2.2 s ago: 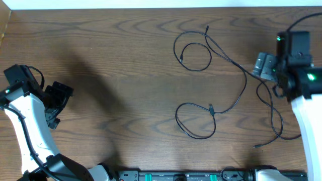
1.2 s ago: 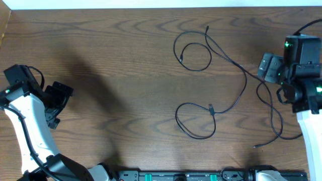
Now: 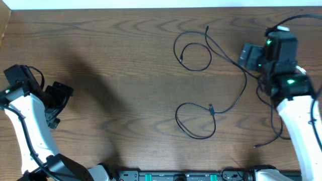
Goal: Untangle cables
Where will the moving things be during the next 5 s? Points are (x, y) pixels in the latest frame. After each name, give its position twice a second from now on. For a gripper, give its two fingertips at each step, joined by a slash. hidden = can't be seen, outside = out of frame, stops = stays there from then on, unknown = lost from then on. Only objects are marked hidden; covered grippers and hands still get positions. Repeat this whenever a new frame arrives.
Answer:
robot's right gripper: (240, 47)/(268, 52) (220, 73)/(243, 75) (222, 84)/(245, 84) (224, 99)/(247, 98) (225, 109)/(249, 108) (228, 105)/(253, 102) (231, 103)/(257, 100) stops

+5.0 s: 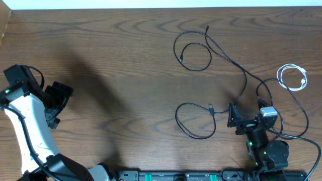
robot's left gripper: (59, 119)/(71, 95) (59, 119)/(71, 95) (59, 119)/(71, 95) (59, 119)/(71, 95) (59, 119)/(71, 95) (59, 119)/(71, 95) (56, 117)/(68, 93) (65, 107)/(82, 85) (80, 102)/(99, 83) (84, 115)/(104, 97) (99, 123)/(116, 108)

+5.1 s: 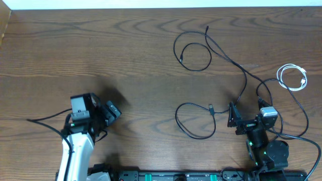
robot's left gripper: (101, 124)/(118, 109) (110, 119)/(127, 108) (110, 117)/(127, 107) (109, 113)/(126, 105) (108, 120)/(125, 111) (104, 108)/(125, 104) (104, 102)/(129, 105) stops

